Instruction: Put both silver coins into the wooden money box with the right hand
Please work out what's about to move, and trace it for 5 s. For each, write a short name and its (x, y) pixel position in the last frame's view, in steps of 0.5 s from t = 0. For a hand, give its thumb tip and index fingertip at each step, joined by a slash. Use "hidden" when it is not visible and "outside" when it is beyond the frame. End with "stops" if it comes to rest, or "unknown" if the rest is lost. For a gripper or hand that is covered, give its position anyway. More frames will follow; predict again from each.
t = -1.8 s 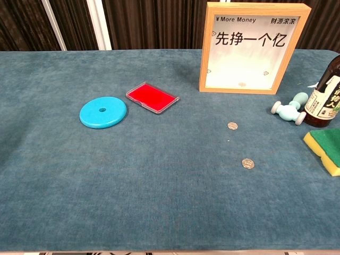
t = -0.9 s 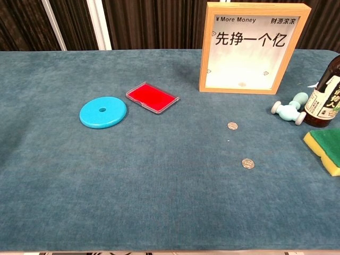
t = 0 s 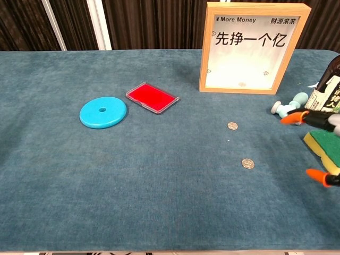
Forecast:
robot hand with orange fingertips: (307, 171)/(282, 122) (292, 180)/(268, 140) (275, 180)/(256, 152) (263, 177)/(248, 156) (259, 176)/(245, 157) (258, 178)/(244, 160) (255, 174)/(245, 162) (251, 170)/(245, 162) (248, 165)/(245, 160) (246, 159)/(245, 157) (245, 158)/(244, 155)

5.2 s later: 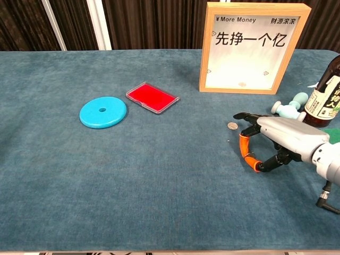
silver coin: (250, 158) (253, 147) (265, 91) (264, 30) (254, 1) hidden hidden (259, 0) (260, 1) stops
robot hand with orange fingertips: (246, 158)/(245, 156) (250, 149)/(249, 146) (261, 92)/(260, 90) (260, 31)/(259, 28) (251, 0)/(250, 0) outside outside (259, 0)/(258, 0) stops

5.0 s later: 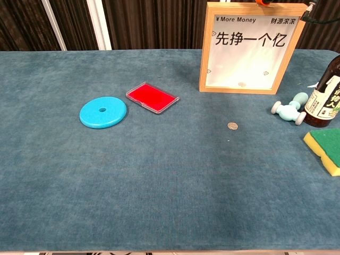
silver coin: (261, 3) (261, 3) (242, 84) stops
robot hand with orange fingertips: (258, 1)/(258, 0) (258, 1)/(258, 0) (257, 1)/(256, 0) outside (311, 83)/(297, 71) (298, 104)/(286, 91) (275, 125)/(265, 113) (254, 129)/(246, 119) (242, 129)/(235, 121) (239, 130)/(232, 124) (238, 129)/(231, 123)

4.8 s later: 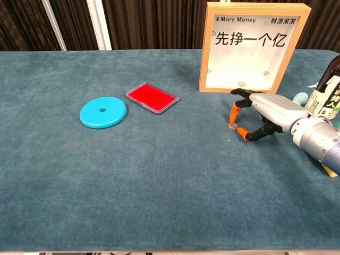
silver coin: (233, 126) (233, 126) (233, 125) (233, 125) (235, 124) (235, 118) (246, 80) (239, 28) hidden hidden hidden
robot hand with orange fingertips: (239, 129)/(232, 123) (237, 130)/(230, 123) (235, 130)/(229, 124) (234, 128)/(229, 124) (234, 126)/(232, 123) (234, 121)/(233, 118) (244, 83)/(243, 80) (237, 31)/(237, 27) outside outside (248, 0)/(247, 0)

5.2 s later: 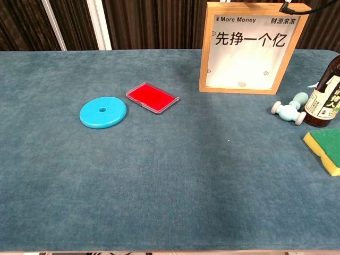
silver coin: (242, 84) (242, 84) (242, 84) (242, 84) (242, 84) (242, 84) (242, 84) (242, 84) (235, 84) stops
silver coin: hidden hidden (254, 0) (256, 1) (255, 1) (254, 2) (256, 2) (256, 4) (248, 72) (247, 84) (247, 84)
robot hand with orange fingertips: (248, 0)/(247, 0) (250, 0)/(250, 0) (254, 0)/(253, 0) (256, 0)/(254, 0) (257, 0)/(255, 0) (258, 0)/(256, 0) (259, 0)/(256, 0) (258, 0)/(256, 0) (257, 0)/(255, 0) outside (330, 29)/(315, 11)

